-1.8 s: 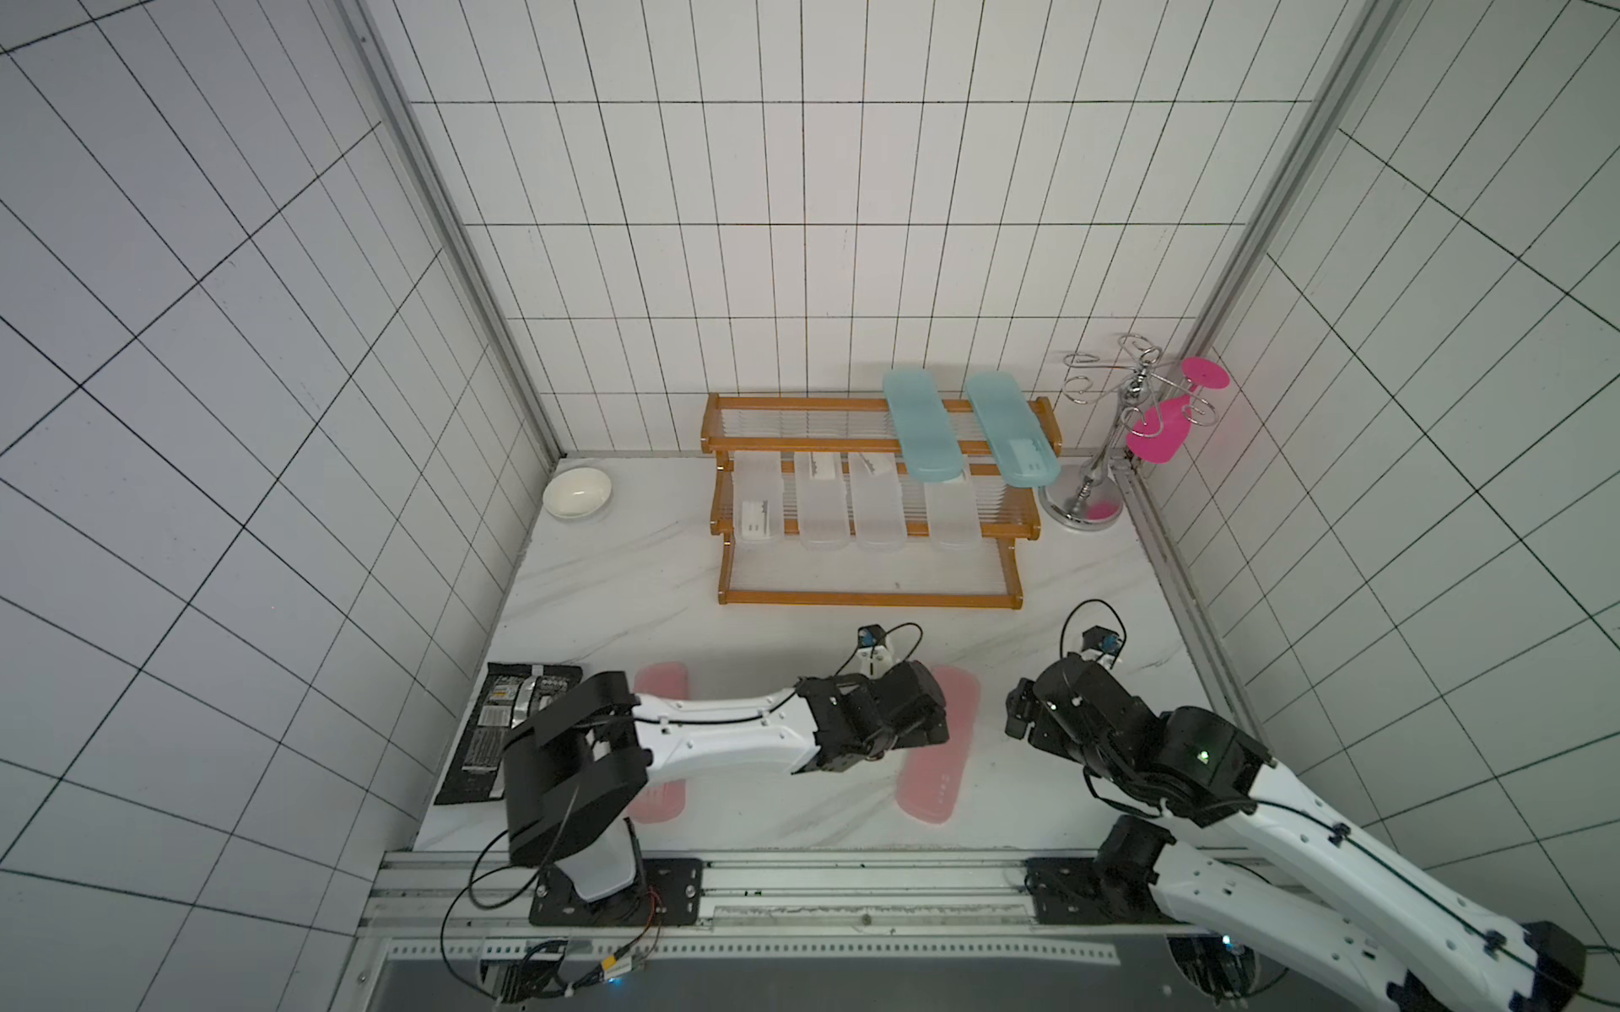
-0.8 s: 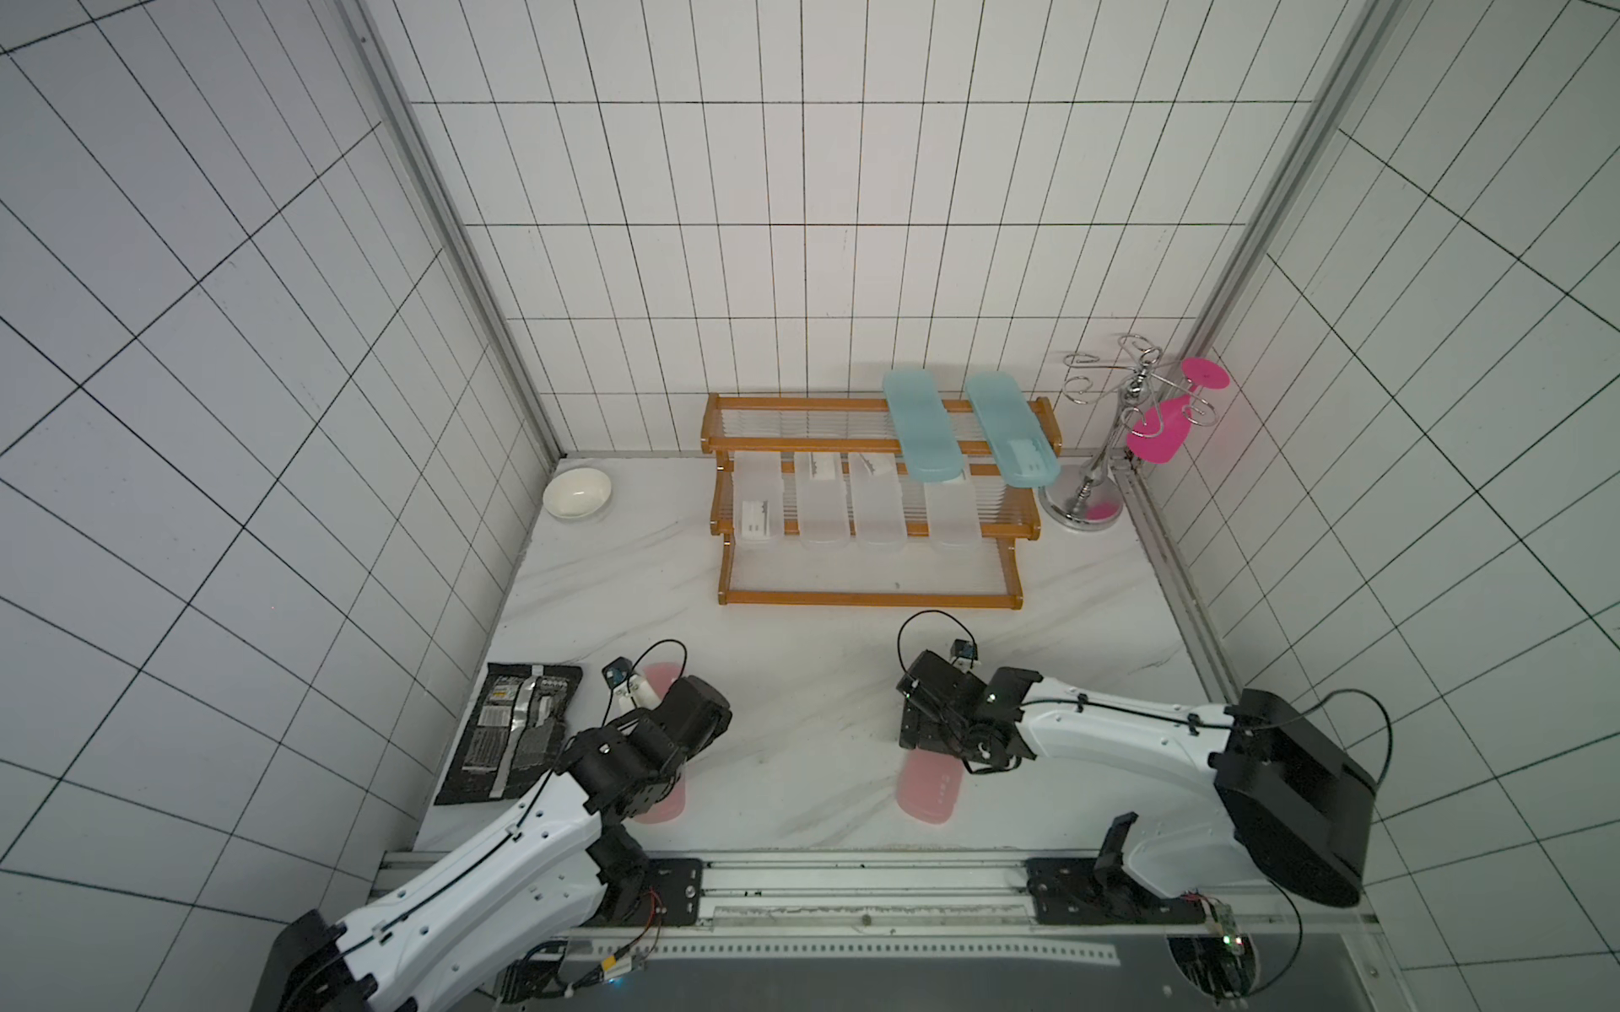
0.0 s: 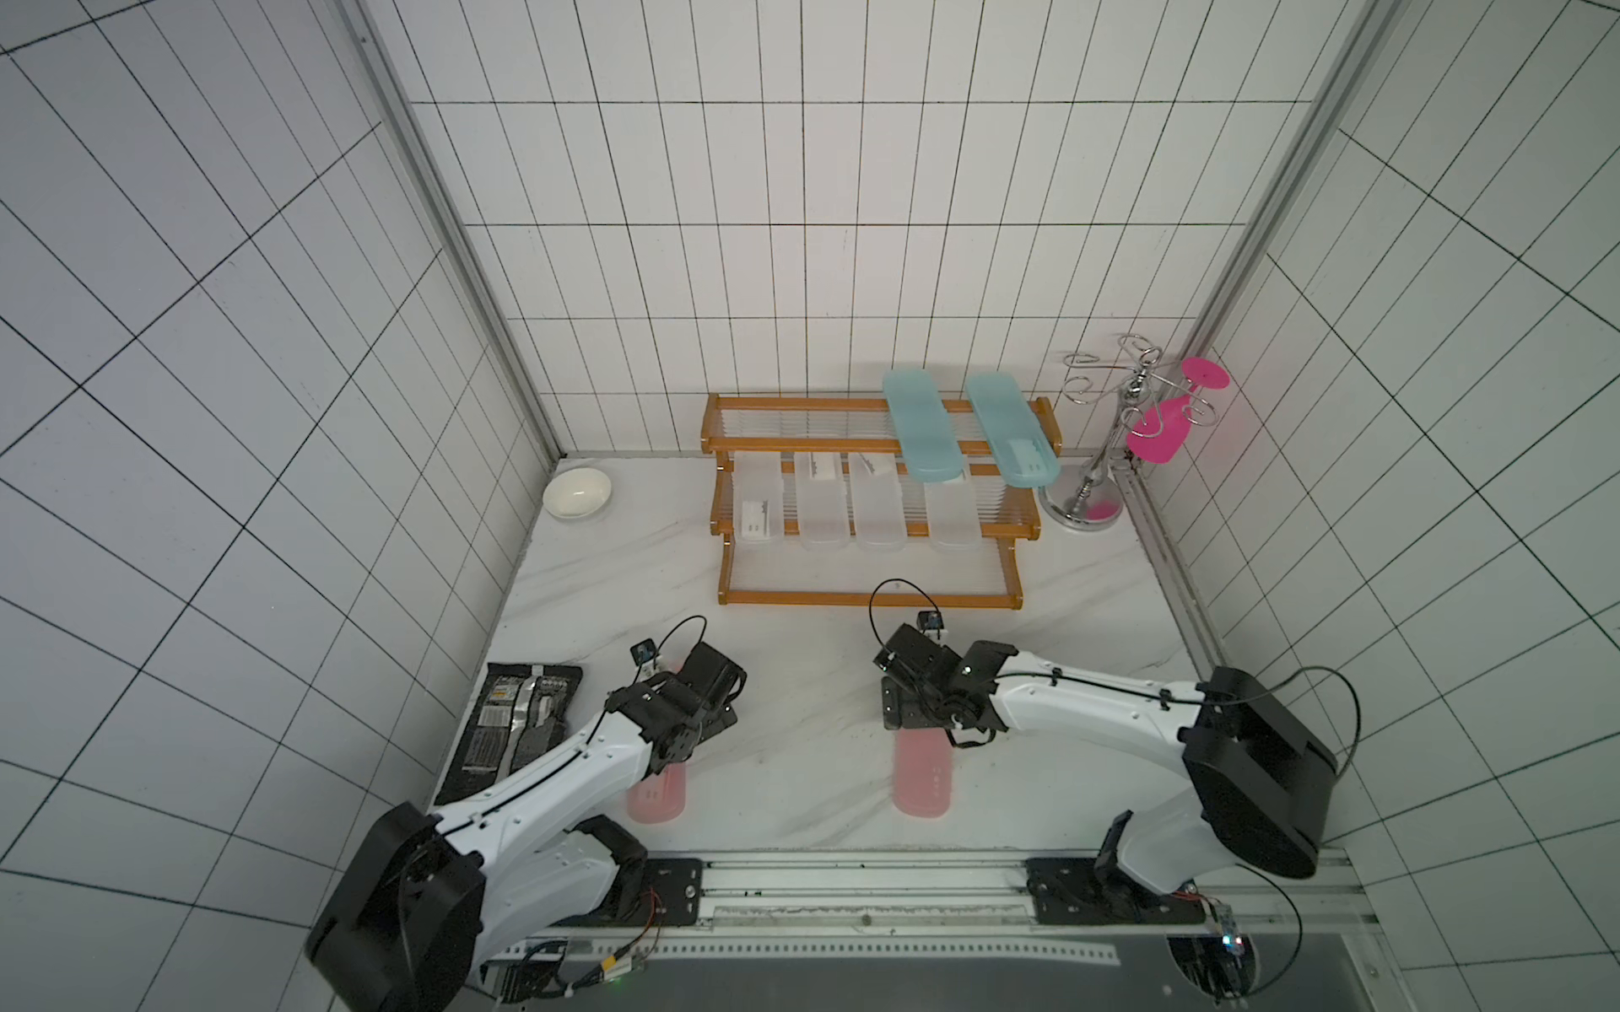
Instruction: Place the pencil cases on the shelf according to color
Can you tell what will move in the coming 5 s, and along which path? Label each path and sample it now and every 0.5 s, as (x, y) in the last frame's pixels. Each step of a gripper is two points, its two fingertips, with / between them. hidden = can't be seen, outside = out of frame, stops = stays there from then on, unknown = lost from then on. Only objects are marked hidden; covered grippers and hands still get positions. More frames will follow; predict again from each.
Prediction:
pink pencil case: (921, 734) (921, 734) (921, 734) (923, 735) (926, 737) (928, 738) (929, 739) (952, 731) (990, 681) (995, 645) (982, 625)
pink pencil case with label: (658, 741) (675, 739) (682, 737) (691, 734) (704, 729) (716, 724) stops
robot's left gripper: (654, 740)/(713, 707) (652, 721)/(710, 684) (640, 748)/(700, 711) (678, 748)/(739, 720) (695, 742)/(757, 718) (691, 737)/(753, 712) (687, 734)/(750, 709) (676, 730)/(739, 703) stops
robot's right gripper: (894, 703)/(958, 699) (910, 700)/(975, 700) (890, 741)/(957, 740) (897, 772)/(965, 772) (936, 781)/(1005, 786) (918, 796)/(987, 794) (911, 798)/(975, 797) (936, 794)/(991, 795) (968, 744)/(1022, 746) (971, 709)/(1024, 712) (956, 659)/(1005, 662)

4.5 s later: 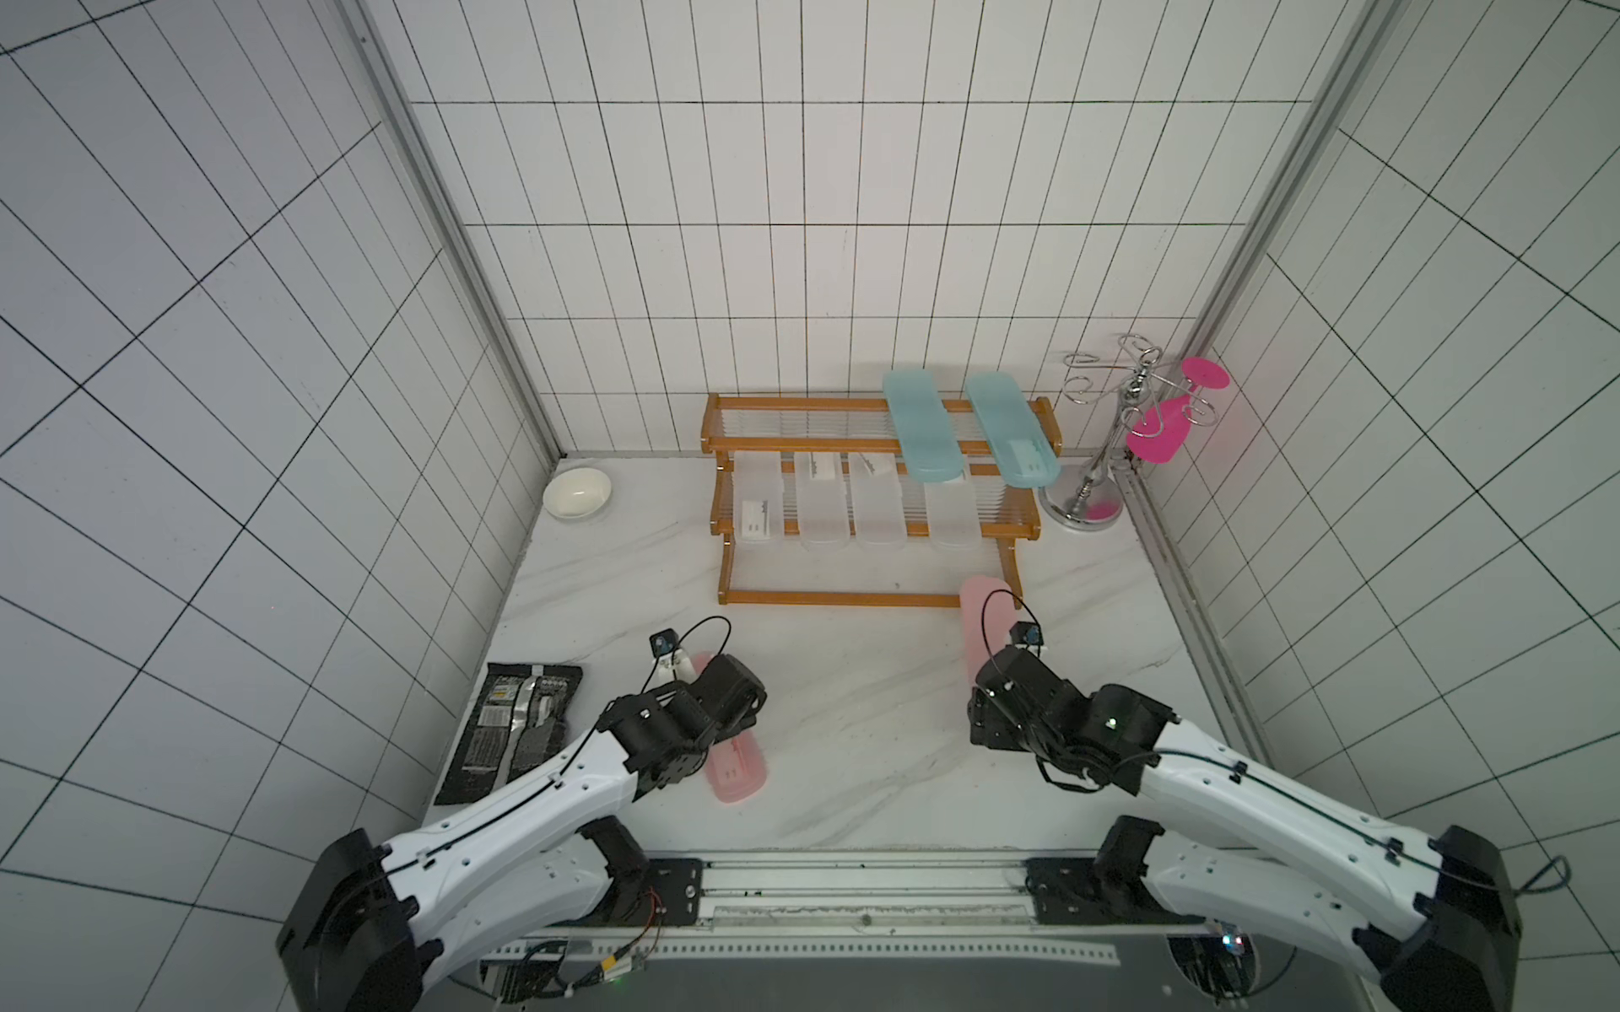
pink pencil case: (995, 645) (982, 625) (970, 605) (958, 587) (953, 593) (954, 597) (952, 595) (947, 588) (945, 580) stops
robot's left gripper: (670, 721)/(734, 694) (673, 721)/(737, 696) (676, 723)/(739, 701) (686, 718)/(749, 699) (688, 717)/(751, 698) (686, 720)/(750, 702) (686, 723)/(749, 707) (687, 723)/(750, 707) (701, 722)/(764, 708) (745, 713)/(808, 702) (665, 722)/(725, 688)
robot's right gripper: (971, 709)/(1024, 712) (956, 659)/(1005, 662) (945, 632)/(992, 634) (932, 625)/(984, 626) (940, 603)/(1000, 610) (966, 650)/(1001, 656) (956, 652)/(976, 655) (948, 638)/(969, 641) (946, 621)/(992, 629) (968, 652)/(1018, 663) (925, 686)/(979, 687)

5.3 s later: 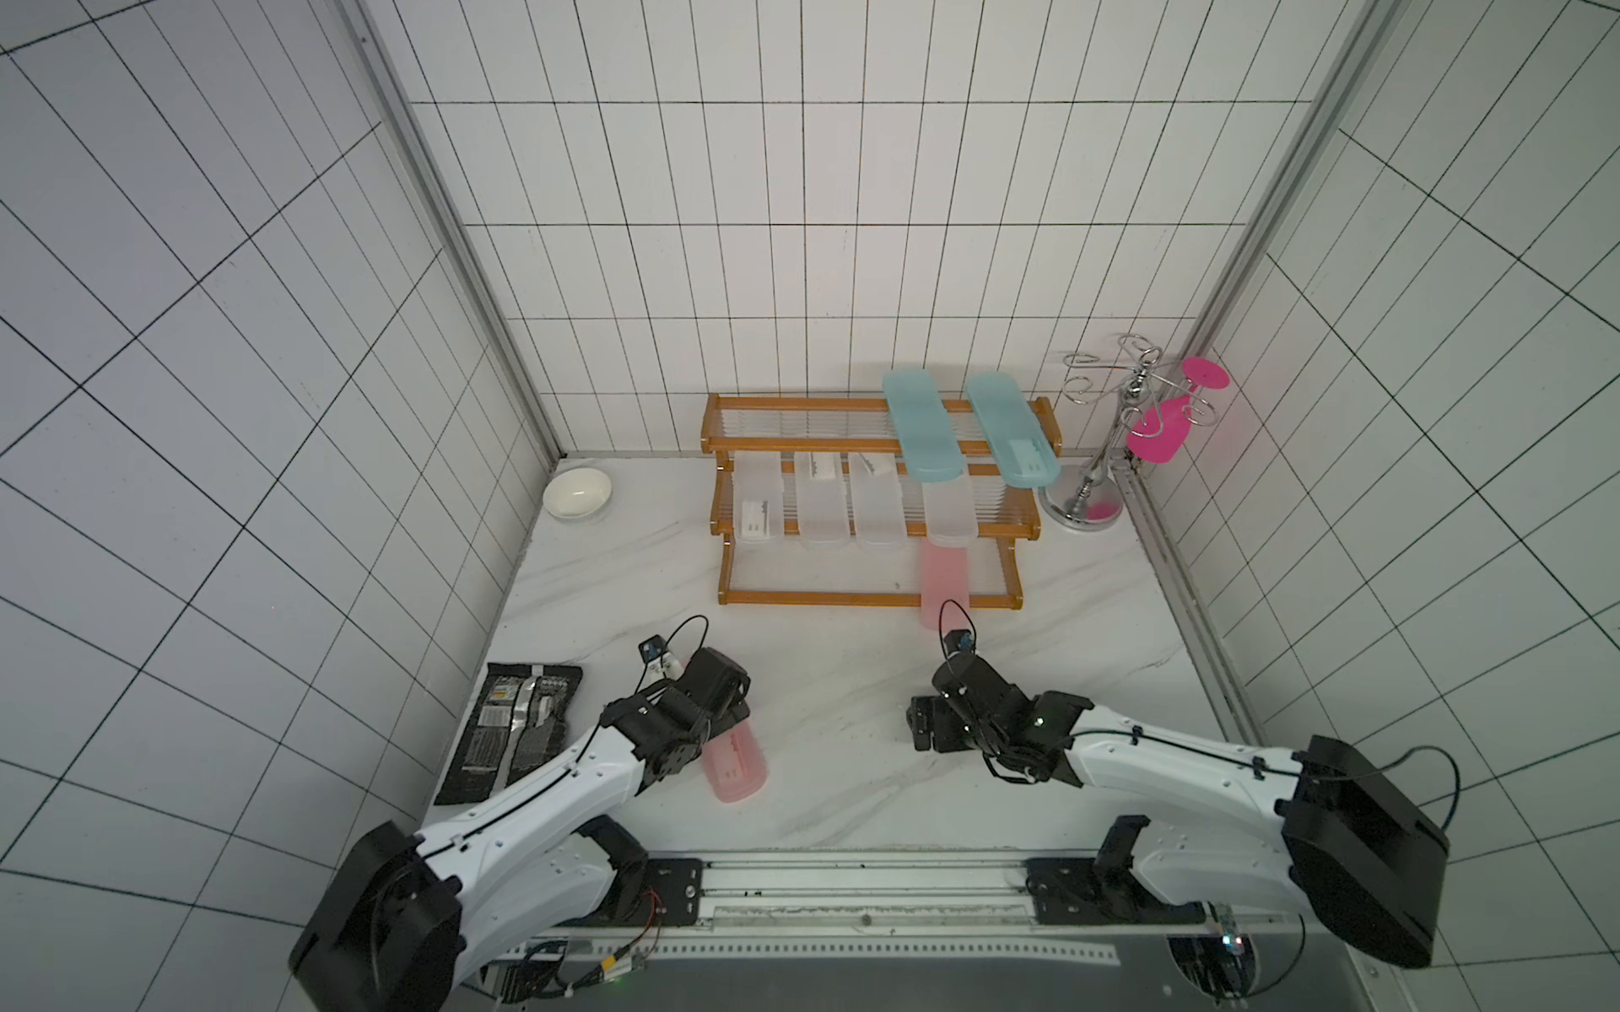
pink pencil case with label: (719, 724) (789, 716) (813, 713) (815, 713) (817, 713) (823, 705) (828, 695) (832, 684) (827, 639) (813, 610) (807, 587)
robot's left gripper: (671, 727)/(729, 694) (765, 717)/(825, 699) (703, 696)/(762, 667) (634, 689)/(692, 650) (637, 692)/(695, 654) (638, 692)/(696, 654) (637, 691)/(694, 653) (631, 686)/(690, 648) (639, 656)/(698, 619) (633, 643)/(689, 604) (635, 640)/(690, 601)
robot's right gripper: (908, 717)/(963, 711) (920, 708)/(978, 703) (891, 722)/(952, 717) (786, 751)/(853, 743) (794, 762)/(861, 753) (806, 767)/(872, 751) (809, 773)/(870, 757) (817, 756)/(868, 744) (814, 710)/(864, 702) (796, 655)/(843, 650) (789, 630)/(834, 628)

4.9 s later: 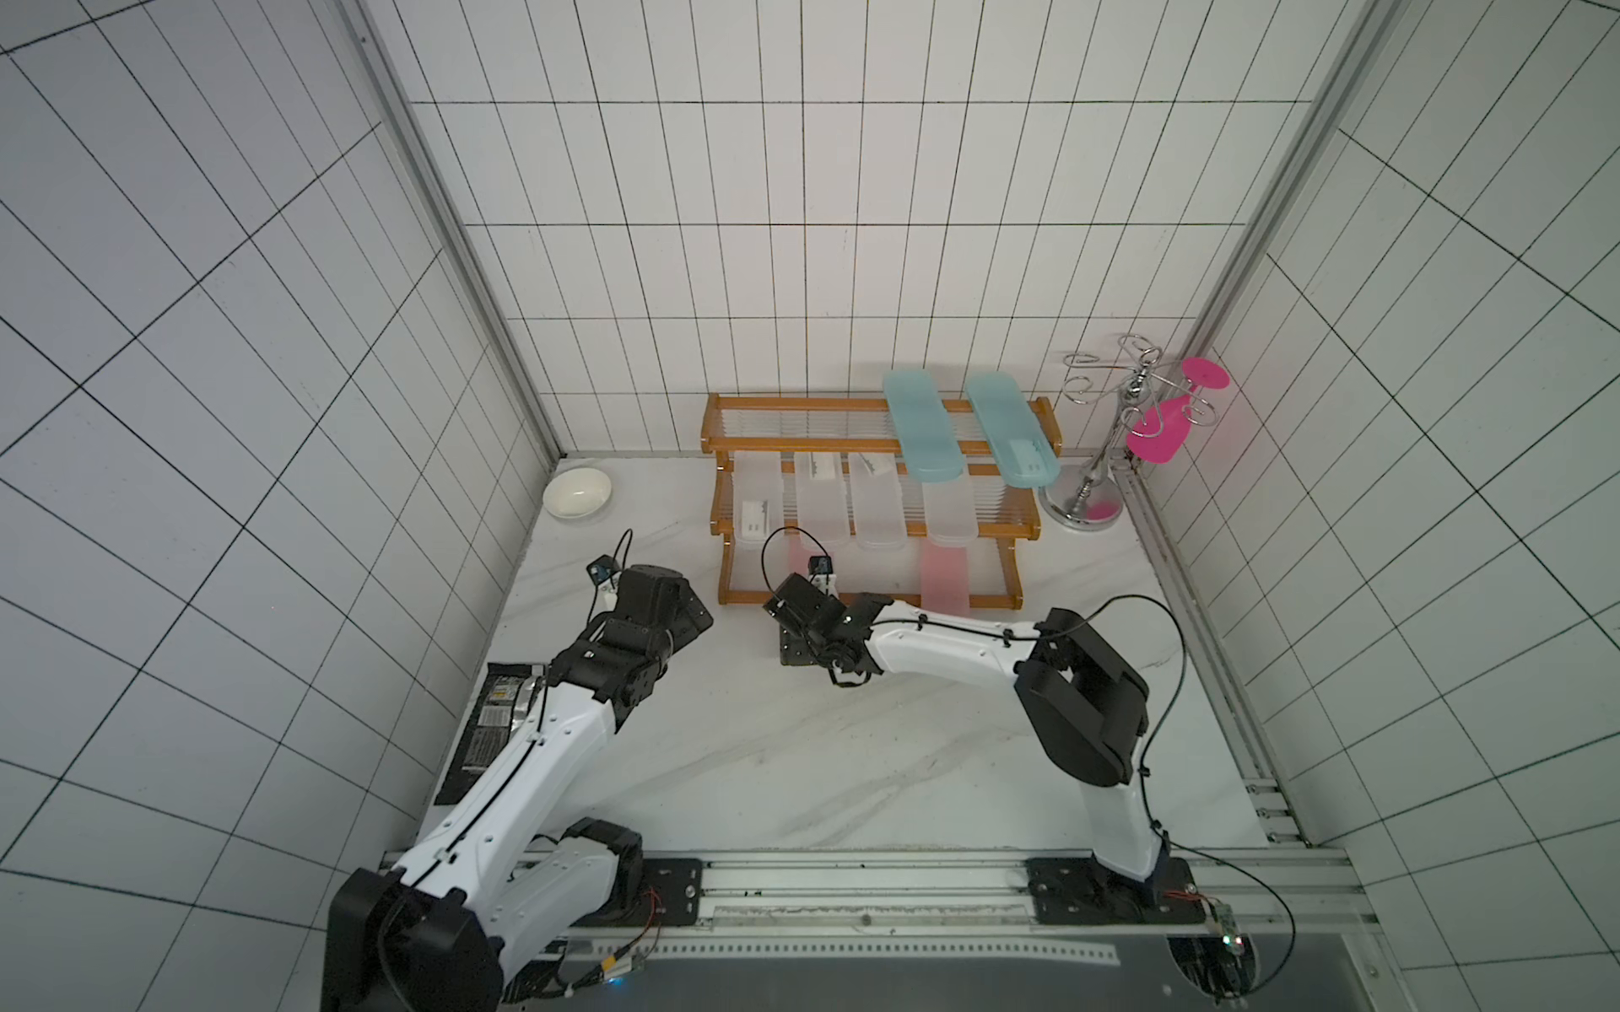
robot's left gripper: (635, 639)/(690, 601) (637, 640)/(692, 602) (637, 645)/(692, 608) (638, 654)/(692, 615) (697, 693)/(753, 662) (736, 702)/(790, 675) (758, 697)/(811, 669) (771, 688)/(824, 660) (780, 676)/(833, 650) (768, 655)/(822, 630) (730, 667)/(787, 640)
robot's right gripper: (791, 636)/(837, 633) (784, 615)/(828, 613) (774, 610)/(829, 609) (778, 609)/(839, 609) (863, 674)/(916, 674) (961, 672)/(994, 684) (954, 672)/(979, 681) (952, 647)/(975, 657) (968, 637)/(991, 648) (983, 640)/(1009, 652) (943, 670)/(970, 680)

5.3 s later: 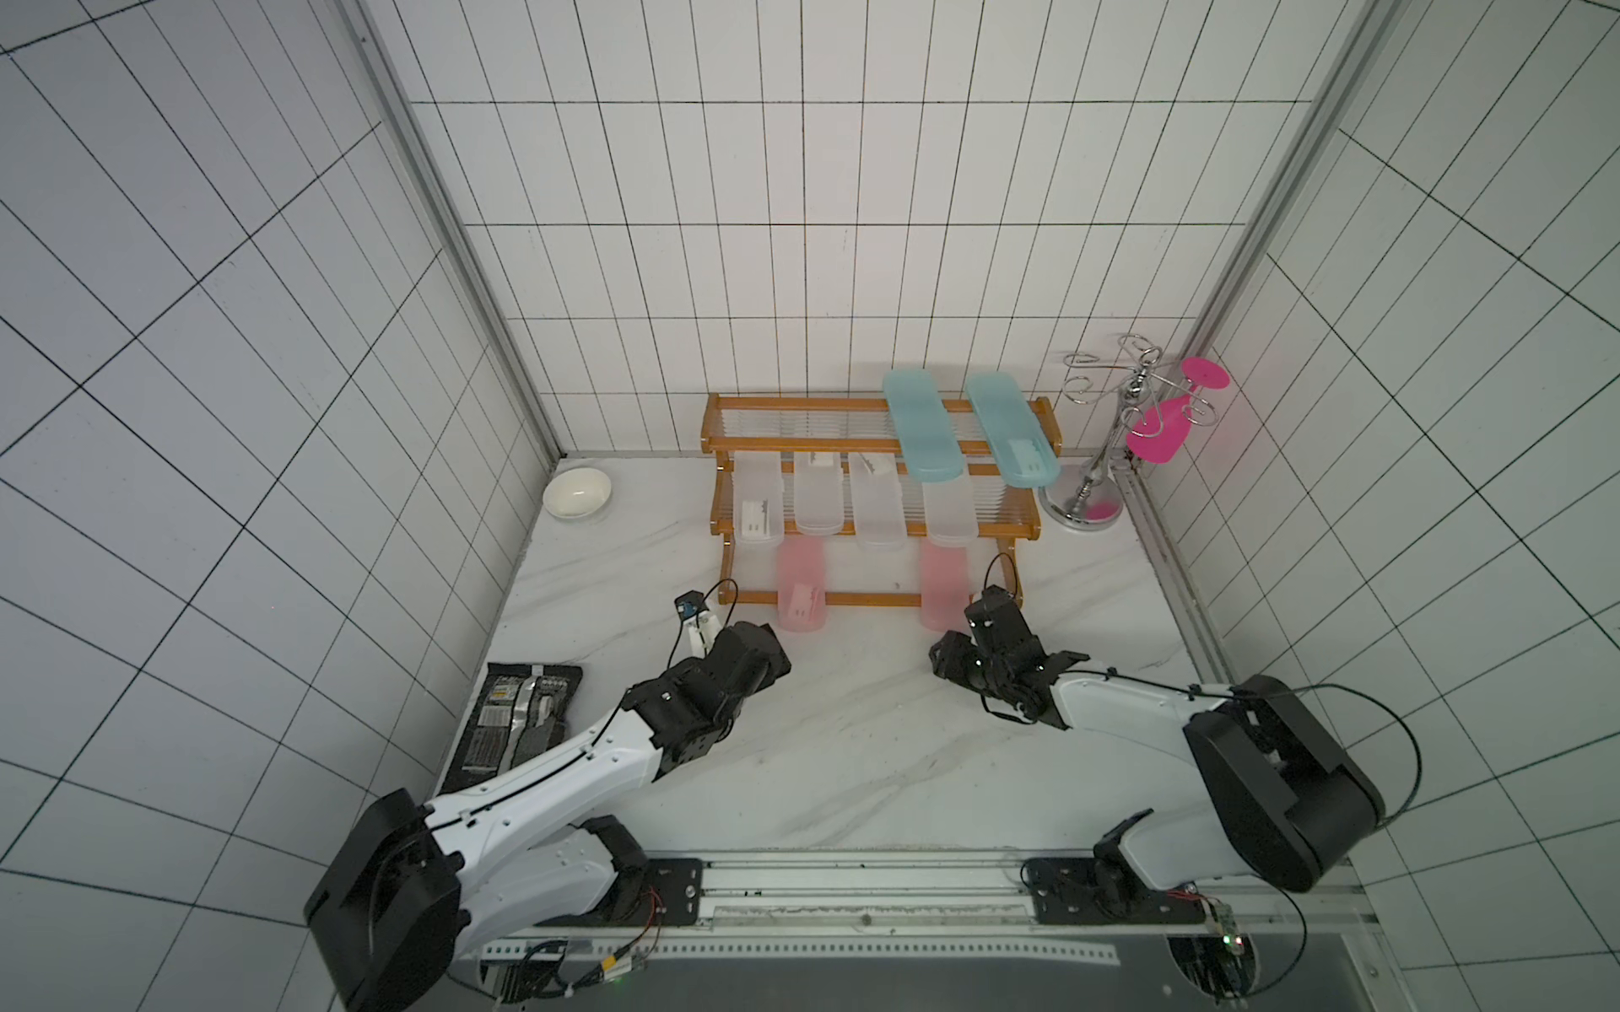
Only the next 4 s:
robot's left gripper: (715, 664)/(771, 635) (700, 665)/(758, 636) (688, 665)/(747, 636) (676, 663)/(735, 633) (635, 612)/(705, 589) (579, 606)/(644, 580) (600, 589)/(663, 572) (597, 570)/(657, 554) (603, 575)/(663, 560)
robot's right gripper: (930, 651)/(955, 661) (946, 636)/(970, 646) (954, 632)/(978, 642) (954, 615)/(1002, 635) (1038, 610)/(1102, 636) (1098, 608)/(1167, 633) (1088, 582)/(1154, 602) (1075, 580)/(1139, 597) (1074, 579)/(1137, 595)

